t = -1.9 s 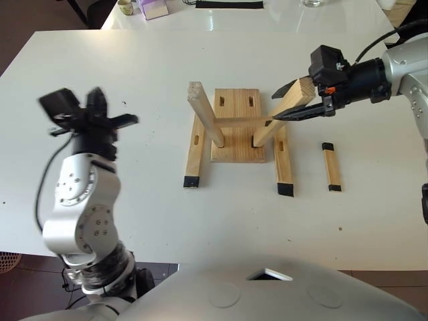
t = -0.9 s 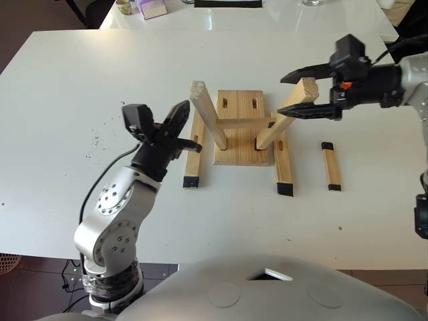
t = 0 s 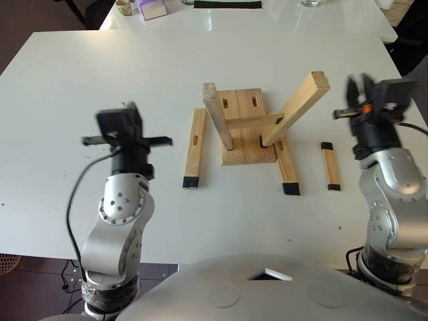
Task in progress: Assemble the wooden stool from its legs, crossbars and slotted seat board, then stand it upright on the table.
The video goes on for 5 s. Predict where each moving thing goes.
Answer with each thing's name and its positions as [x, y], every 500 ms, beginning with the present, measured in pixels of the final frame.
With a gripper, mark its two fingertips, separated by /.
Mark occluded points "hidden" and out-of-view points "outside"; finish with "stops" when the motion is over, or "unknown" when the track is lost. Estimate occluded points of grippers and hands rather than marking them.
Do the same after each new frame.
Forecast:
partly assembled wooden stool: [257, 120] [247, 116] [236, 120] [237, 121] [237, 121] [235, 122] [223, 129] [213, 130] [206, 130] [195, 128] [195, 128]
slotted wooden leg with black tip: [195, 147] [195, 147] [195, 147] [195, 147] [195, 147] [194, 147] [189, 144] [179, 137] [176, 132] [172, 123] [172, 123]
slotted wooden leg with black tip: [284, 155] [284, 155] [284, 155] [284, 155] [284, 155] [284, 156] [284, 157] [281, 154] [283, 157] [290, 166] [290, 166]
left gripper: [128, 104]/[133, 102] [191, 92]/[197, 92] [174, 92]/[179, 92] outside [190, 32]/[194, 32] [145, 50]/[149, 49] [203, 149]/[205, 151] [182, 151]/[184, 153] [180, 168]/[182, 171] [170, 158]/[172, 160] [182, 185]/[185, 187]
right gripper: [350, 76]/[364, 74] [297, 92]/[304, 89] [288, 106]/[292, 103] outside [266, 43]/[271, 39] [304, 35]/[308, 32] [260, 137]/[261, 132] [270, 106]/[271, 102] [271, 120]/[273, 117] [268, 154]/[269, 152] [262, 108]/[263, 105]

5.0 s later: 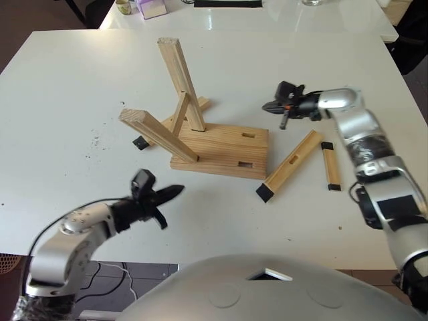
partly assembled wooden stool: [195, 128] [209, 120] [221, 117] [229, 117] [232, 117] stops
short wooden crossbar with black ends: [331, 166] [331, 166] [331, 166] [331, 166] [331, 166] [331, 166] [330, 165] [327, 164] [333, 143] [345, 112] hidden
left gripper: [182, 185]/[185, 187] [203, 159]/[205, 161] [201, 149]/[203, 151] [202, 147]/[204, 149] [188, 139]/[190, 141] [161, 116]/[163, 117] [137, 88]/[141, 88] [137, 99]/[140, 99] [137, 101]/[140, 101] [134, 94]/[137, 94] outside
right gripper: [262, 108]/[263, 105] [254, 137]/[255, 134] [256, 132]/[258, 129] [259, 137]/[261, 134] [277, 141]/[279, 138] [309, 136]/[314, 133] [329, 160]/[344, 156] [323, 172]/[338, 168] [331, 154]/[343, 151] [343, 124]/[355, 122] outside

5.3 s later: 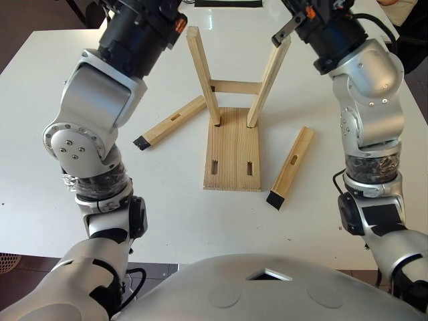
slotted wooden leg with black tip: [171, 122] [171, 122] [171, 122] [171, 122] [171, 122] [171, 122] [171, 122] [184, 130] [190, 134] stops
short wooden crossbar with black ends: hidden hidden [245, 15] [244, 17] [246, 25] [181, 79] [142, 100] [154, 119] [167, 124] [173, 118] [178, 115]
left gripper: outside outside [208, 0]/[221, 0] [205, 0]/[219, 0] [211, 0]/[226, 0] [164, 58]/[174, 65] [132, 84]/[141, 92] [148, 103]/[156, 113] [164, 109]/[170, 120] [173, 105]/[177, 118] [181, 104]/[182, 117]
right gripper: outside outside [241, 28]/[259, 16] [244, 33]/[261, 20] [251, 43]/[263, 24] [310, 40]/[325, 22] [320, 39]/[337, 24] [316, 39]/[332, 26] [311, 39]/[327, 25] [305, 38]/[321, 24] [301, 37]/[317, 24]

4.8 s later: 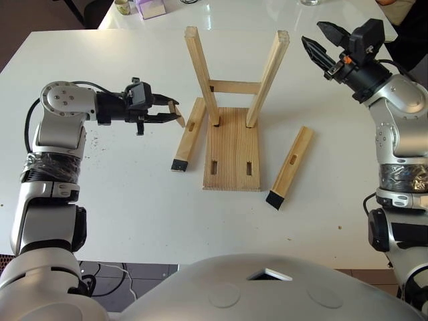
slotted wooden leg with black tip: [190, 134] [192, 135] [192, 135] [192, 135] [190, 145] [184, 160] [181, 167] [182, 167] [183, 164] stops
short wooden crossbar with black ends: [177, 114] [181, 116] [188, 117] [188, 119] [186, 130] [180, 140] [177, 144] [176, 144] [173, 142] stops
left gripper: [179, 103]/[181, 116] [184, 105]/[185, 119] [191, 106]/[192, 120] [191, 108]/[191, 122] [190, 121]/[189, 134] [184, 129]/[183, 142] [182, 132]/[180, 145] [184, 138]/[183, 153] [165, 131]/[166, 151] [143, 75]/[159, 85] [136, 48]/[159, 46]
right gripper: [302, 37]/[317, 23] [300, 39]/[316, 26] [297, 42]/[312, 29] [295, 43]/[310, 29] [294, 46]/[309, 33] [296, 58]/[311, 47] [296, 65]/[311, 55] [298, 62]/[314, 52] [317, 68]/[333, 60] [322, 69]/[339, 62] [312, 65]/[328, 58]

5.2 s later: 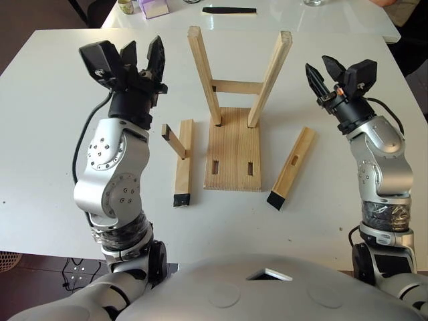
slotted wooden leg with black tip: [184, 163] [185, 162] [185, 162] [185, 162] [185, 162] [168, 147] [181, 118] [222, 87] [262, 57] [267, 60] [272, 61]
short wooden crossbar with black ends: [174, 141] [177, 141] [180, 140] [176, 140] [174, 140] [157, 124] [159, 91] [182, 53] [204, 15] [209, 19] [211, 22]
left gripper: [134, 41]/[159, 35] [160, 76]/[181, 74] [65, 34]/[86, 19] [141, 135]/[164, 134] [177, 178]/[196, 180] [159, 165]/[175, 167] [162, 141]/[178, 148] [189, 117]/[207, 132] [217, 93]/[236, 116] [221, 97]/[239, 121] [225, 98]/[243, 122]
right gripper: [306, 64]/[322, 56] [301, 62]/[316, 55] [306, 77]/[322, 71] [310, 93]/[325, 88] [309, 98]/[324, 93] [318, 87]/[334, 84] [320, 62]/[335, 60] [310, 31]/[322, 30] [301, 0]/[309, 0] [306, 0]/[314, 0] [311, 1]/[318, 0]

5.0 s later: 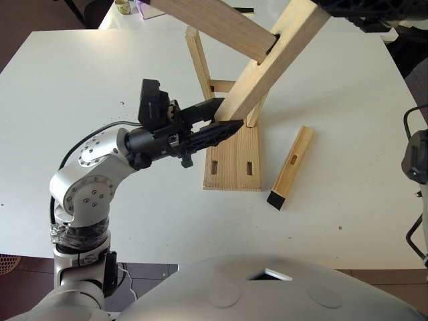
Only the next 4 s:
partly assembled wooden stool: [233, 116] [233, 116] [233, 116] [233, 116] [233, 115] [225, 110] [221, 102] [221, 96] [220, 96]
slotted wooden leg with black tip: [272, 61] [259, 62] [278, 101] [293, 133] [291, 133] [277, 135] [270, 123] [267, 114] [266, 110]
short wooden crossbar with black ends: [211, 22] [214, 21] [231, 83] [245, 133] [244, 135] [231, 139] [226, 129] [224, 118] [224, 117]
left gripper: [225, 98]/[243, 122] [207, 128]/[219, 142] [150, 112]/[163, 111] [106, 100]/[120, 86] [112, 102]/[126, 90] [123, 104]/[137, 92] [129, 103]/[144, 91] [135, 102]/[150, 91] [181, 127]/[198, 125]
right gripper: [311, 1]/[318, 0] [286, 11]/[294, 0] [284, 80]/[288, 64] [283, 136]/[282, 115] [281, 137]/[279, 116] [266, 143]/[264, 121] [259, 131]/[258, 111] [257, 120]/[256, 101] [257, 116]/[254, 99]

